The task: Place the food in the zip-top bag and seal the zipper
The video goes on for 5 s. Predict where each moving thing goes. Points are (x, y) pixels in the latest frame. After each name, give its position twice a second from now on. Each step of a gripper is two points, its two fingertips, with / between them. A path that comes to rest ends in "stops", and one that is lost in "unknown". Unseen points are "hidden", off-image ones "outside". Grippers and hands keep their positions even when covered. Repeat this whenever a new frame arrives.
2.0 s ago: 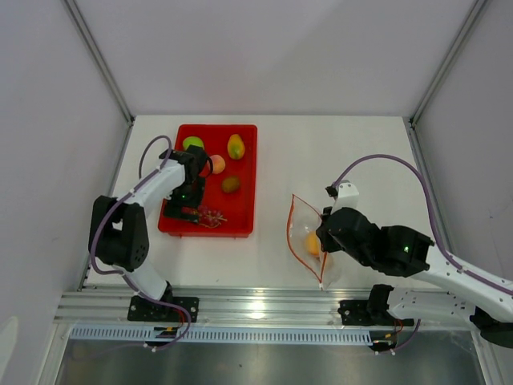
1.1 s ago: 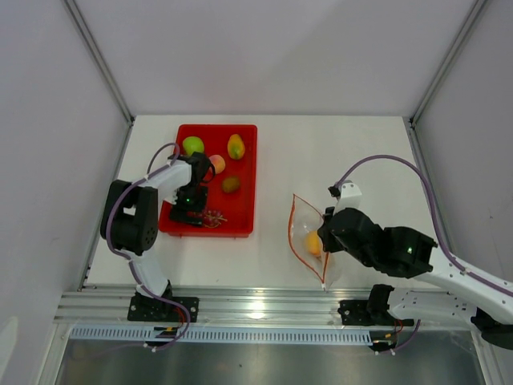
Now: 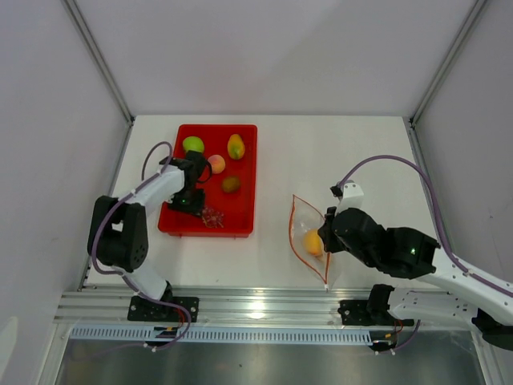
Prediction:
red grape bunch: (204, 213) (207, 201) (224, 197) (247, 197) (266, 199) (280, 202) (290, 215) (293, 237) (297, 251) (300, 254) (303, 255)
clear zip-top bag with orange zipper: (314, 244) (312, 244) (310, 244) (305, 244) (300, 245) (296, 245) (295, 244) (299, 246) (303, 251) (306, 251) (309, 252)
yellow-orange fruit: (314, 242) (314, 243) (313, 243) (308, 245) (300, 246) (293, 245) (295, 246) (304, 249) (312, 253) (315, 254) (317, 254)
robot's left gripper: (199, 217)/(201, 211) (198, 203)/(200, 197) (218, 196)/(220, 192) (245, 195)/(248, 192) (267, 194)/(271, 192) (278, 192)/(281, 192) (287, 209)/(291, 209) (274, 209)/(302, 218) (245, 187)/(273, 185) (210, 179)/(231, 158) (213, 187)/(226, 164)
robot's right gripper: (319, 230)/(319, 230) (317, 230)/(317, 230) (314, 230)/(314, 230) (307, 232)/(307, 232) (302, 230)/(302, 230) (299, 229)/(299, 229) (302, 226)/(302, 226) (303, 226)/(303, 226) (308, 227)/(308, 227) (313, 228)/(313, 228) (315, 229)/(315, 229)

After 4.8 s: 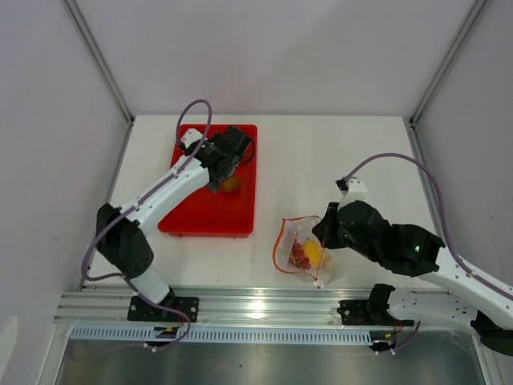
red grape bunch: (300, 255) (306, 255) (307, 256) (308, 256) stops
brown kiwi: (231, 184) (231, 184) (231, 184) (231, 184) (228, 188) (223, 191) (239, 187) (257, 184) (281, 217) (298, 239) (341, 273)
clear zip-top bag with orange zipper: (306, 251) (313, 253) (314, 254) (315, 254) (315, 254) (315, 254) (316, 252) (317, 252) (318, 253) stops
yellow-orange fruit: (313, 253) (322, 255) (323, 255) (323, 254) (324, 254) (324, 253) (324, 253) (325, 253) stops
robot's left gripper: (214, 181)/(231, 158) (216, 195)/(225, 171) (229, 195)/(235, 171) (232, 200)/(235, 177) (231, 200)/(232, 188) (226, 202)/(229, 188) (235, 192)/(245, 179) (259, 193)/(270, 190) (290, 227)/(300, 234) (295, 244)/(309, 255) (283, 234)/(304, 247)

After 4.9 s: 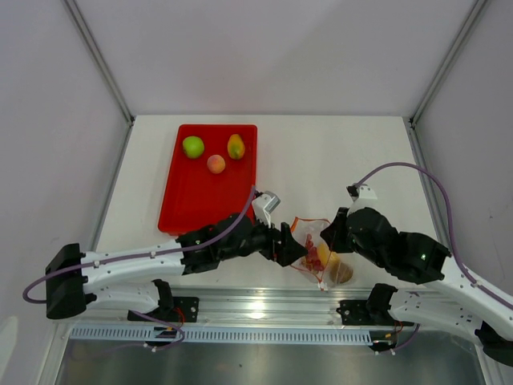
pink peach: (216, 164) hidden hidden (216, 164) (216, 164) (216, 164) (215, 166) (215, 168) (217, 169) (248, 192) (285, 219)
robot's left gripper: (287, 237)/(307, 250) (251, 202)/(276, 206) (213, 151)/(237, 138) (211, 165)/(227, 146) (210, 172)/(221, 151) (213, 178)/(220, 156) (214, 180)/(219, 159) (216, 178)/(219, 165) (216, 173)/(222, 158) (242, 200)/(255, 190) (286, 222)/(298, 225)

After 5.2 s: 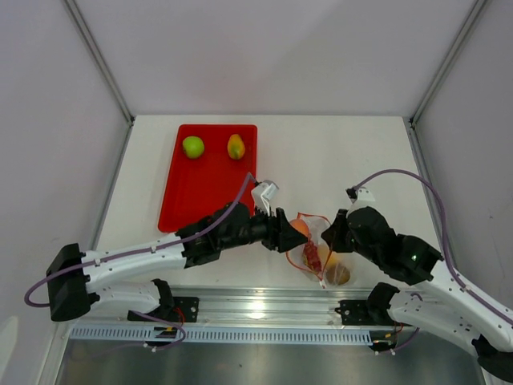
pink peach: (298, 229) (317, 258) (322, 268) stops
green apple: (193, 147) (193, 147) (193, 147) (193, 147) (193, 147) (191, 151) (190, 161) stops
yellow-green mango: (236, 147) (236, 147) (236, 147) (236, 147) (236, 148) (235, 153) (233, 160) stops
red tray: (211, 180) (211, 180) (211, 180) (211, 180) (211, 182) (209, 189) (208, 196) stops
robot's left gripper: (295, 232)/(306, 238) (298, 241)/(317, 255) (267, 220)/(293, 228) (206, 199)/(232, 188) (204, 211)/(228, 198) (197, 237)/(220, 222) (200, 219)/(223, 202) (190, 187)/(209, 168) (191, 179)/(204, 157) (192, 178)/(201, 156) (192, 169)/(198, 146)

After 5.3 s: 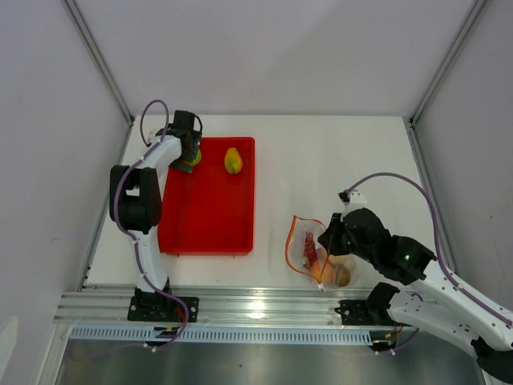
brown kiwi: (341, 276) (341, 276) (341, 276) (341, 276) (341, 276) (341, 276) (341, 276) (342, 274) (344, 270) (341, 266) (339, 265)
green apple: (191, 156) (191, 159) (191, 160) (193, 161) (197, 162) (222, 177) (261, 210) (286, 236) (299, 246) (306, 247) (306, 249)
yellow-orange fruit: (337, 254) (337, 254) (337, 254) (337, 254) (337, 254) (336, 254) (335, 253) (335, 251) (333, 248) (328, 247) (324, 246)
robot's left gripper: (190, 167)/(196, 144) (188, 172)/(192, 150) (187, 174)/(191, 152) (189, 171)/(193, 151) (191, 181)/(196, 160) (214, 180)/(228, 164) (260, 211)/(275, 214) (284, 236)/(298, 244) (294, 245)/(308, 253) (303, 244)/(317, 252) (303, 248)/(318, 256)

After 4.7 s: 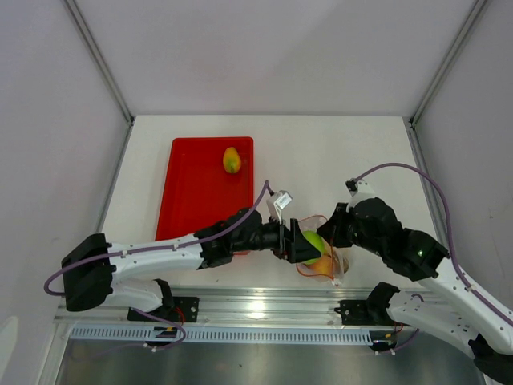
red grape bunch: (317, 254) hidden hidden hidden (305, 258) stops
brown kiwi: (340, 265) (339, 265) (337, 268) (332, 275) stops
pink peach: (322, 265) (322, 265) (323, 266) (317, 269) stops
yellow-orange fruit: (325, 246) (322, 245) (322, 246) (320, 251) (319, 255) stops
robot's left gripper: (306, 246)/(320, 253) (299, 248)/(315, 259) (304, 250)/(324, 262) (297, 243)/(321, 256) (259, 210)/(284, 215) (212, 177)/(235, 162) (212, 175)/(226, 152) (225, 176)/(234, 154) (230, 173)/(239, 150) (233, 172)/(239, 156) (233, 175)/(239, 159)

